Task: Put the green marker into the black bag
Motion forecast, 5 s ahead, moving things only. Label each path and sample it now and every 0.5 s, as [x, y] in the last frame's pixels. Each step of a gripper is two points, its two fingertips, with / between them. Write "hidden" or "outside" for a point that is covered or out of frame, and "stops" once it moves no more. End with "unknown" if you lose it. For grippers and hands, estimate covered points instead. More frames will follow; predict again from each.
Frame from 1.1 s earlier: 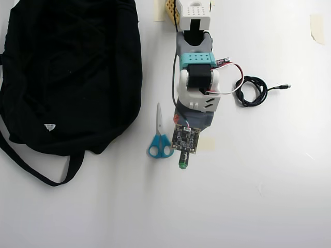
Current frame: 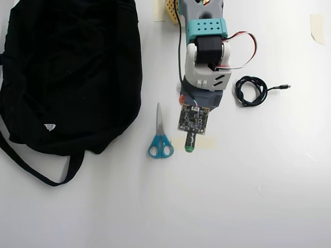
green marker: [194, 122] [190, 106] [185, 90] [122, 53] [60, 16] [64, 33] [68, 50] stops
gripper: [200, 122]/[197, 124] [201, 108]/[198, 110] [190, 95]/[186, 97] [139, 76]/[135, 76] [65, 26]/[62, 23] [65, 43]/[61, 41] [67, 50]/[59, 44] [167, 73]/[167, 73] [200, 56]/[200, 56] [201, 56]/[201, 56] [198, 59]/[198, 59]

